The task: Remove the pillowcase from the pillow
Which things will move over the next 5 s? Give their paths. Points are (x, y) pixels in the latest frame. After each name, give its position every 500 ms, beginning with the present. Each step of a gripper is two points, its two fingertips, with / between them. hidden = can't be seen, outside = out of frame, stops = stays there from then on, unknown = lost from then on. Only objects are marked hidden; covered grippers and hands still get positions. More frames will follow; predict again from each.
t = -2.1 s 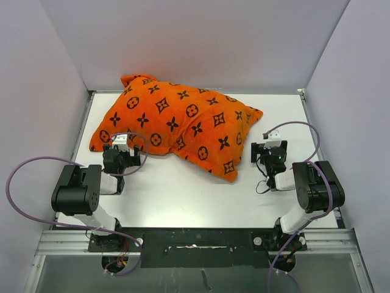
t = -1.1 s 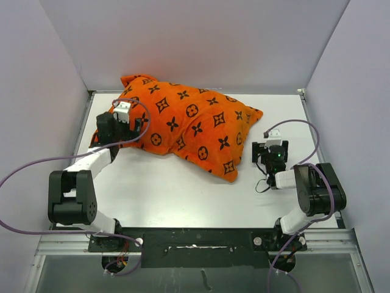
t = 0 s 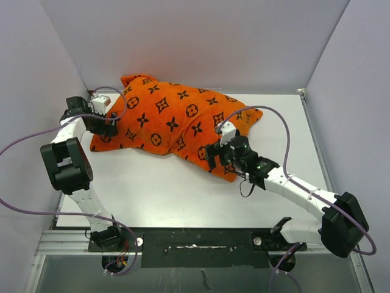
orange patterned pillowcase: (179, 123) (182, 123) (183, 125) (187, 130) (191, 134) (191, 134) (193, 134) (189, 147) (186, 160) (188, 157) (188, 150)
robot's left gripper: (101, 128)/(118, 133) (121, 138)/(123, 139) (120, 142)/(120, 143) (123, 156)/(124, 156) (121, 165)/(129, 170) (120, 165)/(121, 166) (118, 140)/(119, 141) (102, 116)/(102, 116) (89, 94)/(90, 94) (113, 99)/(113, 100) (119, 83)/(136, 95)
robot's right gripper: (206, 156)/(225, 145) (214, 169)/(231, 159) (232, 163)/(233, 162) (250, 160)/(251, 160) (253, 166)/(254, 166) (252, 166)/(254, 166) (251, 159)/(252, 159) (267, 154)/(269, 154) (267, 140)/(269, 140) (252, 124)/(253, 124) (242, 99)/(259, 101)

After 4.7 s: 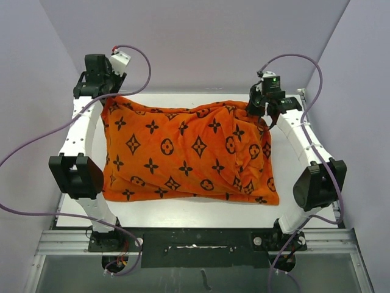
orange patterned pillowcase: (188, 153) (188, 147) (186, 150) (180, 152) (178, 152) (177, 152) (176, 152) (169, 154) stops
robot's left gripper: (106, 83)/(115, 88) (150, 104)/(164, 119) (159, 142)/(160, 142) (145, 145)/(145, 145) (144, 141)/(146, 143) (195, 106)/(205, 120) (210, 130)/(221, 139) (201, 133)/(203, 134) (185, 133)/(186, 134) (183, 138)/(184, 138) (181, 138)/(182, 139)
robot's right gripper: (247, 110)/(248, 110) (244, 95)/(264, 97) (237, 130)/(256, 130) (229, 127)/(246, 128) (222, 136)/(230, 136) (233, 137)/(234, 137) (233, 141)/(234, 141) (239, 144)/(241, 144) (242, 147)/(244, 147) (226, 129)/(244, 130) (231, 141)/(243, 141)

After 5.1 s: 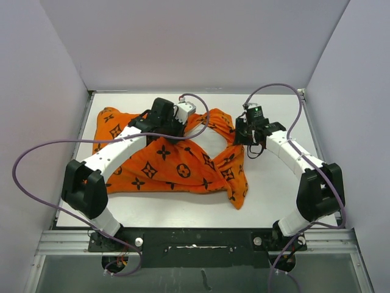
orange patterned pillowcase: (168, 154) (165, 155) (165, 155) (169, 148) (177, 127) (177, 128) (176, 133) (176, 138) (178, 134) (184, 121) (187, 100)
white pillow: (170, 152) (166, 153) (166, 153) (170, 145) (177, 124) (177, 126) (176, 131) (176, 135) (178, 132) (184, 117) (187, 97)
robot's left gripper: (181, 138)/(182, 139) (178, 139)/(179, 139) (178, 139)/(179, 139) (172, 108)/(184, 118) (175, 75)/(187, 94) (174, 67)/(187, 84) (173, 57)/(185, 78) (185, 83)/(191, 104) (197, 91)/(198, 98) (205, 75)/(206, 76) (180, 29)/(181, 30)
robot's right gripper: (235, 142)/(245, 142) (223, 137)/(242, 136) (231, 153)/(235, 152) (224, 110)/(225, 110) (197, 67)/(198, 66) (183, 76)/(183, 75) (180, 84)/(180, 83) (178, 91)/(179, 90) (177, 88)/(177, 86) (200, 84)/(203, 82) (220, 88)/(238, 79)

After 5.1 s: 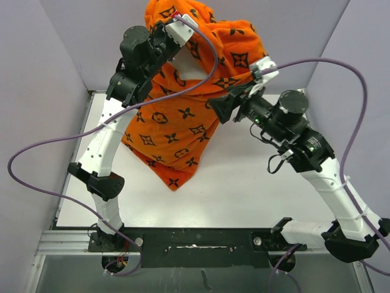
orange patterned pillowcase: (187, 93) (188, 93) (176, 103) (177, 118) (178, 121) (177, 122) (181, 124) (187, 124) (191, 127) (190, 133) (192, 140)
white pillow: (187, 90) (188, 91) (177, 101) (178, 115) (179, 118) (178, 119) (181, 120) (187, 119) (191, 122) (188, 127) (187, 133)
robot's left gripper: (178, 28)/(179, 29) (188, 44)/(189, 44) (177, 61)/(178, 62) (182, 79)/(183, 80) (182, 83)/(183, 83) (180, 86)/(181, 86) (172, 77)/(173, 78) (144, 54)/(145, 55) (136, 59)/(137, 60) (161, 98)/(162, 98) (153, 79)/(170, 88)
robot's right gripper: (207, 99)/(224, 88) (196, 109)/(211, 102) (212, 87)/(231, 82) (181, 103)/(199, 86) (171, 103)/(188, 86) (178, 95)/(179, 94) (187, 107)/(188, 106) (205, 111)/(207, 110) (210, 121)/(211, 119) (205, 124)/(206, 123) (173, 122)/(173, 121)

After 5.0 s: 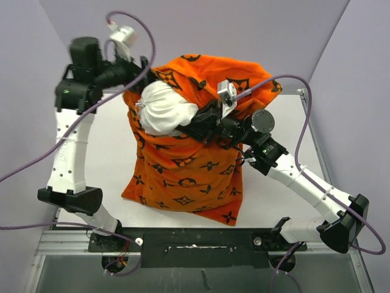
orange patterned pillowcase: (192, 140) (181, 141) (180, 144) (180, 145) (183, 157) (186, 168) (186, 169) (187, 169) (201, 164) (202, 155) (176, 145)
white pillow: (187, 134) (180, 134) (179, 136) (179, 138) (183, 149) (186, 159) (187, 161) (189, 160) (202, 149) (205, 132) (182, 117)
robot's left gripper: (149, 74)/(166, 83) (117, 67)/(134, 87) (159, 101)/(167, 127) (143, 88)/(157, 117) (169, 115)/(169, 116) (173, 127)/(173, 128) (175, 131)/(175, 132) (183, 138)/(183, 140) (183, 117)/(183, 118) (175, 70)/(176, 71) (170, 37)/(171, 38)
robot's right gripper: (173, 123)/(174, 121) (185, 117)/(186, 116) (172, 125)/(173, 123) (171, 127)/(172, 126) (170, 130)/(171, 127) (195, 95)/(208, 76) (183, 105)/(185, 100) (198, 78)/(199, 77) (259, 70)/(260, 70) (265, 75)/(270, 77) (270, 73)/(288, 74)

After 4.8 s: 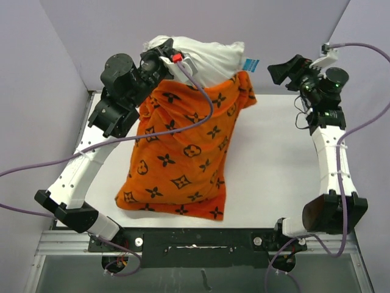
orange patterned pillowcase: (181, 148) (168, 137) (178, 138) (177, 140) (176, 143) (174, 148) (185, 154) (192, 157) (186, 162) (175, 160) (172, 158)
white pillow: (186, 121) (174, 109) (186, 109) (186, 106) (191, 108) (191, 112) (205, 122) (208, 129) (201, 135) (203, 147) (202, 150)
robot's left gripper: (172, 40)/(173, 41) (170, 36)/(171, 37) (175, 40)/(176, 41) (175, 33)/(176, 34) (188, 30)/(189, 31) (193, 43)/(194, 44) (209, 66)/(210, 67) (212, 77)/(212, 79) (206, 86)/(206, 88) (140, 75)/(157, 94) (117, 144)/(130, 153)
robot's right gripper: (269, 67)/(286, 71) (190, 122)/(205, 106) (167, 139)/(177, 124) (166, 151)/(166, 150) (166, 173)/(167, 172) (188, 128)/(205, 108) (223, 88)/(235, 61) (208, 100)/(210, 74) (201, 95)/(204, 90) (232, 119)/(234, 118) (240, 126)/(243, 125)

